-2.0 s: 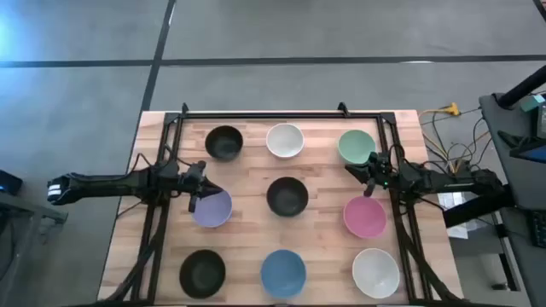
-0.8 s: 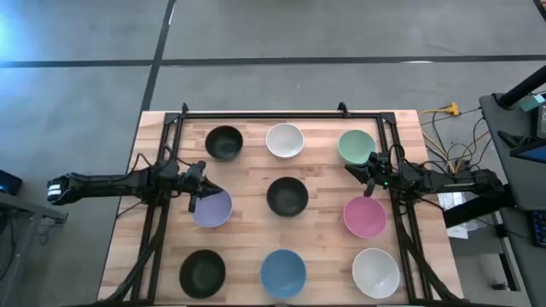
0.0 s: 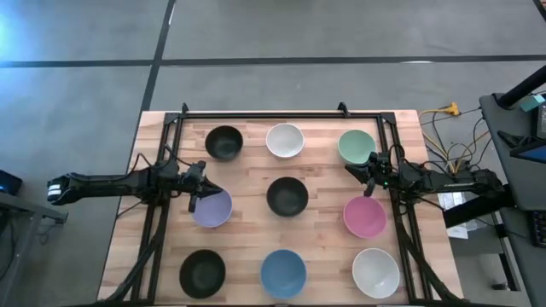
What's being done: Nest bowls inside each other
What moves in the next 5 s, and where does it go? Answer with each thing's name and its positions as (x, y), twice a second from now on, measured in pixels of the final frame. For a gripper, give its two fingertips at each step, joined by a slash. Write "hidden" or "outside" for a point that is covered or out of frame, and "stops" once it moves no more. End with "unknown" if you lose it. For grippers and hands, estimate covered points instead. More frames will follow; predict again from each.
robot's left gripper: (223, 193)/(223, 193) (223, 193)/(223, 193) (223, 193)/(223, 193) (225, 186)/(225, 186) (201, 137)/(201, 137) (194, 119)/(194, 119) (175, 90)/(175, 90) (223, 95)/(223, 95) (218, 115)/(218, 115) (217, 126)/(217, 126) (224, 153)/(224, 153)
robot's right gripper: (345, 166)/(345, 166) (345, 165)/(345, 165) (348, 156)/(348, 156) (352, 149)/(352, 149) (355, 145)/(355, 145) (383, 124)/(383, 124) (376, 99)/(376, 99) (324, 95)/(324, 95) (324, 117)/(324, 117) (344, 129)/(344, 129) (323, 150)/(325, 148)

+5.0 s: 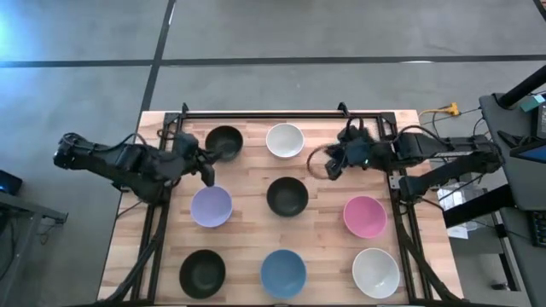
mint green bowl: (357, 148) (357, 148) (357, 148) (357, 148) (357, 148) (356, 147) (351, 146) (328, 152) (294, 185) (272, 199) (271, 195)
robot's left gripper: (224, 153)/(224, 153) (236, 163)/(236, 163) (240, 177)/(240, 177) (238, 177)/(238, 177) (238, 177)/(238, 177) (238, 177)/(238, 177) (238, 176)/(238, 176) (239, 177)/(239, 177) (232, 191)/(232, 191) (208, 211)/(208, 211) (204, 211)/(204, 211)
robot's right gripper: (323, 150)/(325, 148) (315, 151)/(320, 147) (341, 155)/(349, 149) (339, 156)/(347, 150) (340, 164)/(345, 159) (342, 159)/(342, 159) (340, 157)/(340, 157) (324, 160)/(324, 160) (307, 215)/(307, 215) (271, 227)/(271, 227) (280, 218)/(280, 218)

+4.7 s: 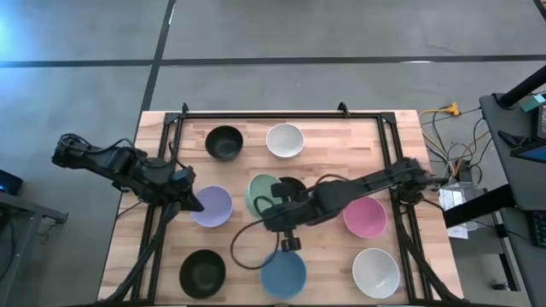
mint green bowl: (266, 196) (274, 194) (281, 193) (287, 194) (288, 198) stops
robot's right gripper: (270, 221)/(270, 221) (287, 217)/(287, 216) (287, 211)/(287, 211) (294, 216)/(294, 216) (290, 220)/(290, 220) (288, 223)/(288, 218) (285, 221)/(285, 218) (283, 221)/(283, 221) (283, 220)/(283, 220) (284, 220)/(284, 220) (280, 218)/(280, 218)

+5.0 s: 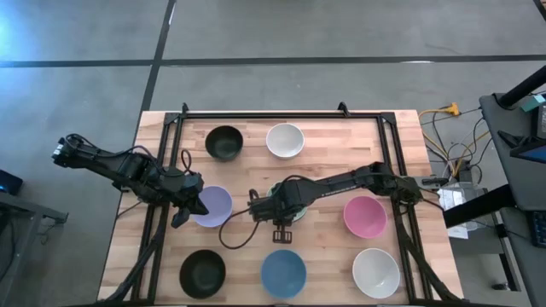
white bowl: (285, 141) (285, 141) (285, 141) (285, 141) (285, 141) (285, 141) (285, 141) (285, 141) (291, 139) (294, 142) (281, 181)
robot's left gripper: (208, 214)/(208, 214) (208, 214)/(208, 214) (208, 214)/(208, 214) (220, 209)/(220, 209) (233, 193)/(233, 193) (240, 159)/(240, 159) (240, 154)/(240, 154) (241, 154)/(241, 154) (241, 154)/(241, 154) (240, 168)/(240, 168) (225, 184)/(225, 184)
robot's right gripper: (280, 218)/(280, 218) (280, 218)/(280, 218) (283, 216)/(283, 216) (284, 186)/(284, 186) (291, 150)/(291, 150) (296, 153)/(296, 149) (290, 153)/(289, 146) (293, 157)/(292, 152) (295, 157)/(295, 157) (293, 156)/(293, 156) (287, 199)/(287, 199)

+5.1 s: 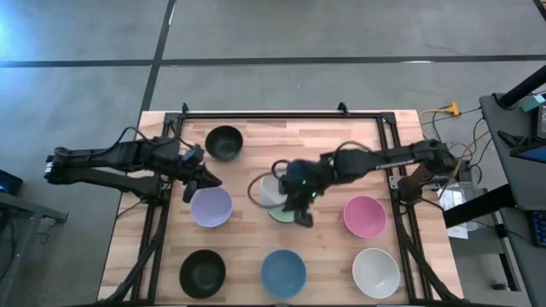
white bowl: (278, 191) (281, 194) (283, 197) (285, 200) (285, 203) stops
robot's left gripper: (222, 184)/(222, 184) (218, 184)/(218, 184) (214, 189)/(214, 189) stops
robot's right gripper: (282, 209)/(282, 209) (275, 209)/(275, 209) (279, 218)/(279, 218) (278, 219)/(278, 219) (279, 223)/(279, 223) (279, 228)/(280, 223) (275, 224)/(276, 221) (283, 223)/(283, 223) (287, 224)/(287, 224) (291, 226)/(291, 226) (285, 203)/(285, 203)

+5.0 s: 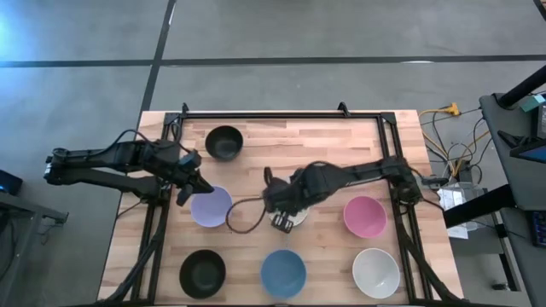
robot's left gripper: (214, 191)/(214, 191) (217, 190)/(217, 190) (225, 191)/(225, 191) (225, 191)/(225, 191) (225, 191)/(225, 191) (226, 191)/(226, 191) (226, 191)/(226, 191) (232, 177)/(232, 177) (230, 162)/(230, 162) (236, 150)/(242, 156) (231, 153)/(237, 159)
robot's right gripper: (285, 203)/(285, 203) (297, 186)/(297, 186) (290, 184)/(290, 184) (292, 184)/(292, 184) (290, 183)/(290, 183) (292, 180)/(292, 180) (294, 180)/(294, 180) (299, 189)/(299, 189) (311, 183)/(311, 183) stops

